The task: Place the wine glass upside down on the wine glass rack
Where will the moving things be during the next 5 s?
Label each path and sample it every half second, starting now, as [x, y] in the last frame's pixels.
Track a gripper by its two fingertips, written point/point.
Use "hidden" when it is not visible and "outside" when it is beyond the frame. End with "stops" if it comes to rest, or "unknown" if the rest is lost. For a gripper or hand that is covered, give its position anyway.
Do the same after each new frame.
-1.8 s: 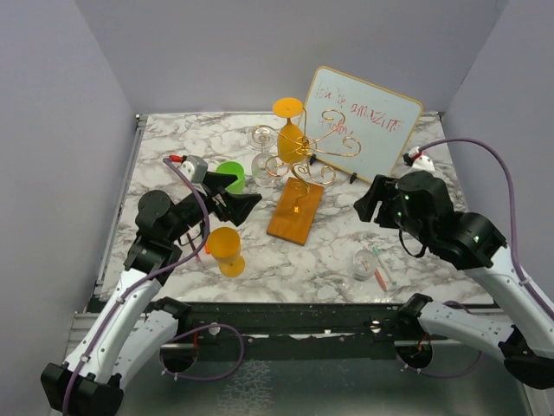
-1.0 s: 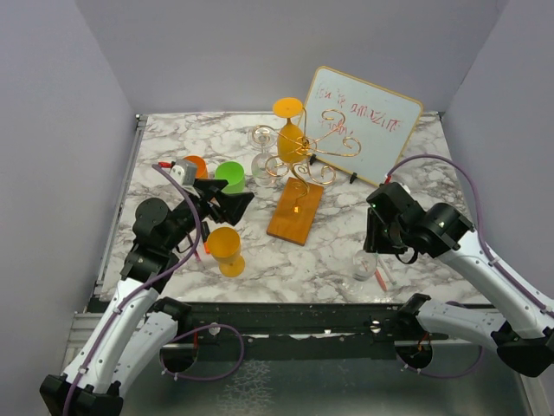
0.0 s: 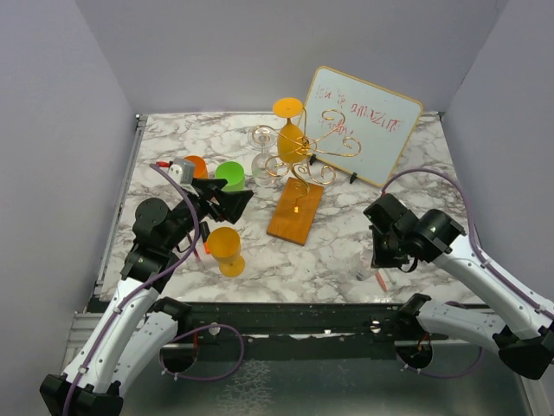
clear wine glass: [360, 268] [335, 238] [307, 206] [281, 160] [267, 114] [260, 108] [256, 106] [255, 107] [255, 114] [248, 122] [268, 162]
robot's left gripper: [228, 180]/[252, 190] [230, 181]/[252, 187] [191, 176]/[216, 176] [178, 166]/[196, 161] [197, 131]/[203, 124] [219, 102]/[223, 97] [232, 90]/[233, 89] [242, 92]/[243, 91] [239, 87]/[239, 87] [238, 98]/[238, 98] [278, 151]/[278, 151]
robot's right gripper: [374, 265]/[376, 265] [364, 242]/[365, 242] [329, 204]/[329, 203] [306, 158]/[307, 158] [292, 117]/[292, 117] [283, 111]/[283, 110] [280, 111]/[281, 110] [279, 111]/[280, 111] [279, 117]/[279, 115] [314, 138]/[325, 128] [329, 154]/[344, 135]

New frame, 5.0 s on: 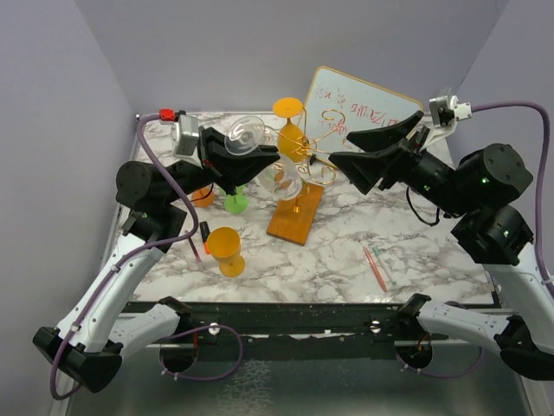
clear wine glass: [268, 162] [274, 192] [274, 201] [277, 202] [281, 202] [280, 205] [274, 207] [278, 204] [287, 200] [290, 195] [287, 190]
robot's left gripper: [277, 149]/[278, 150] [288, 190]/[288, 191] [289, 200]/[289, 201] [288, 204]/[288, 205] [288, 200]/[287, 209] [290, 200]/[290, 200] [280, 203]/[280, 203] [286, 195]/[286, 195] [295, 192]/[295, 192] [296, 183]/[296, 183] [292, 179]/[292, 179]
robot's right gripper: [330, 154]/[345, 135] [293, 187]/[297, 174] [282, 182]/[286, 179] [281, 181]/[281, 181] [291, 179]/[291, 179] [291, 177]/[291, 177] [295, 173]/[301, 179] [343, 155]/[350, 160] [345, 154]/[353, 159] [333, 158]/[342, 163] [312, 175]/[320, 177]

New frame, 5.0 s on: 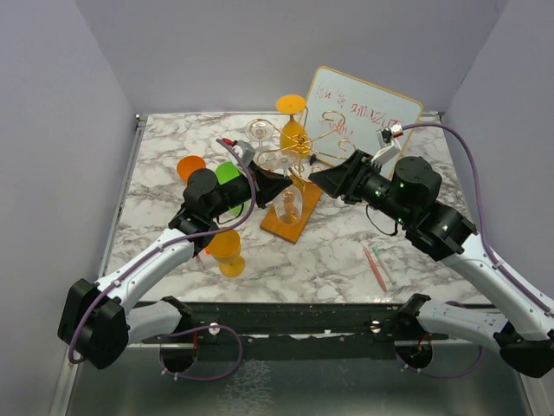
clear wine glass: [287, 190] [285, 185] [279, 180] [266, 176] [265, 179] [269, 180] [265, 178] stops
yellow plastic wine glass: [226, 250] [226, 250] [226, 250] [226, 250] [226, 250] [226, 250] [226, 250] [226, 250] [226, 250] [233, 253] [267, 236]
robot's left gripper: [291, 178]/[291, 178] [288, 174]/[288, 174] [281, 167]/[281, 167] [268, 160]/[268, 160] [265, 169]/[265, 169] [271, 173]/[279, 179] [255, 177]/[274, 189] [215, 208]/[243, 209] [198, 242]/[224, 235] [216, 251]/[216, 251] [252, 234]/[252, 234]
robot's right gripper: [312, 175]/[320, 177] [314, 174]/[324, 178] [310, 168]/[315, 171] [310, 167]/[314, 169] [311, 167]/[314, 168] [311, 166]/[316, 169] [311, 169]/[323, 174] [327, 171]/[340, 175] [338, 184]/[352, 189] [340, 185]/[355, 190] [359, 182]/[375, 189]

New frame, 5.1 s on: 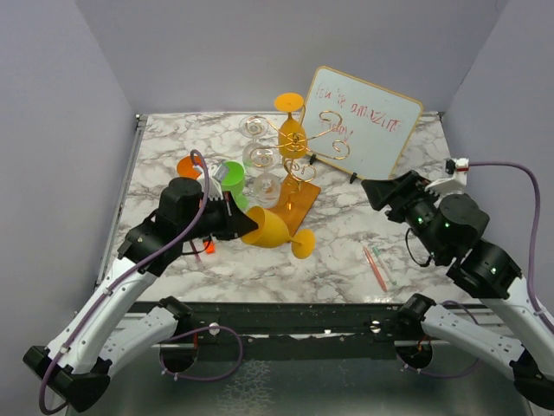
yellow plastic wine glass: [275, 231] [289, 198] [295, 187] [308, 184] [324, 210] [300, 243] [292, 254] [290, 257] [289, 254] [280, 233] [275, 222]
robot's left gripper: [258, 226]/[258, 226] [272, 187]/[272, 187] [275, 176]/[275, 176] [273, 175]/[279, 180] [261, 193]/[268, 225] [285, 197]/[291, 206] [294, 219]/[298, 226] [306, 230]/[307, 233] [308, 229]/[308, 229] [293, 219]/[293, 219] [287, 211]/[287, 212]
robot's right gripper: [365, 180]/[381, 187] [356, 186]/[377, 178] [333, 186]/[345, 182] [346, 175]/[346, 175] [362, 175]/[362, 174] [323, 201]/[323, 200] [308, 208]/[308, 207] [302, 213]/[302, 213] [305, 222]/[306, 206] [321, 220]/[328, 189] [297, 189]/[304, 184]

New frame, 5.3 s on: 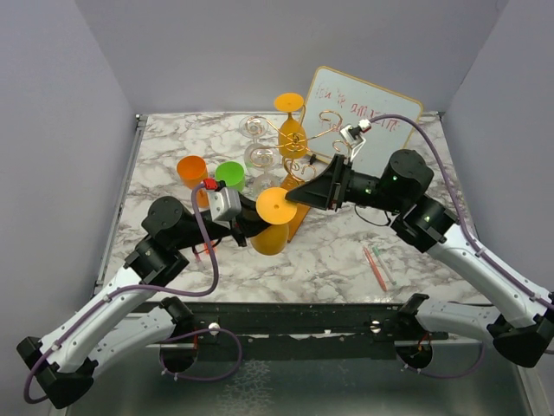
yellow plastic wine glass: [273, 221] [283, 217] [321, 208] [376, 180] [366, 130] [340, 103] [328, 96] [319, 103] [321, 117] [329, 128] [333, 130]
robot's left gripper: [286, 213]/[286, 213] [280, 199]/[290, 226] [267, 199]/[282, 231] [240, 183]/[265, 208] [218, 178]/[248, 195] stops
robot's right gripper: [287, 195]/[289, 194] [290, 199]/[290, 199] [320, 207]/[320, 207] [372, 171]/[372, 171] [361, 115]/[361, 115] [323, 92]/[323, 92] [319, 87]/[319, 87] [311, 97]/[311, 97] [310, 116]/[310, 116] [330, 112]/[330, 112] [339, 112]/[339, 112]

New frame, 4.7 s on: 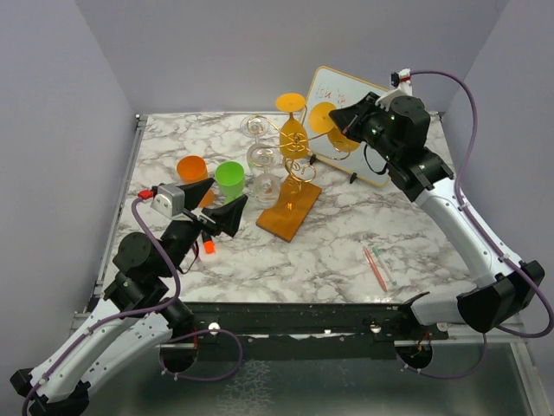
yellow plastic wine glass: [335, 128] [331, 132] [328, 135] [324, 138] stops
orange plastic wine glass: [196, 179] [196, 179] [196, 179] [196, 179] [196, 179] [196, 179] [196, 179] [196, 179] [196, 181] [191, 174] [177, 150]
robot's left gripper: [216, 179]/[247, 194] [216, 179]/[246, 194] [215, 179]/[246, 194] [214, 180]/[245, 195] [216, 179]/[247, 194] [208, 148]/[245, 160] [189, 123]/[230, 122] [159, 158]/[190, 149] [170, 182]/[186, 175] [174, 178]/[174, 178] [155, 145]/[155, 145]
robot's right gripper: [334, 112]/[334, 112] [339, 110]/[339, 110] [332, 108]/[334, 109] [329, 106]/[341, 113] [331, 107]/[346, 114] [349, 109]/[366, 116] [361, 140]/[378, 146] [365, 161]/[379, 166] [367, 183]/[380, 188] stops

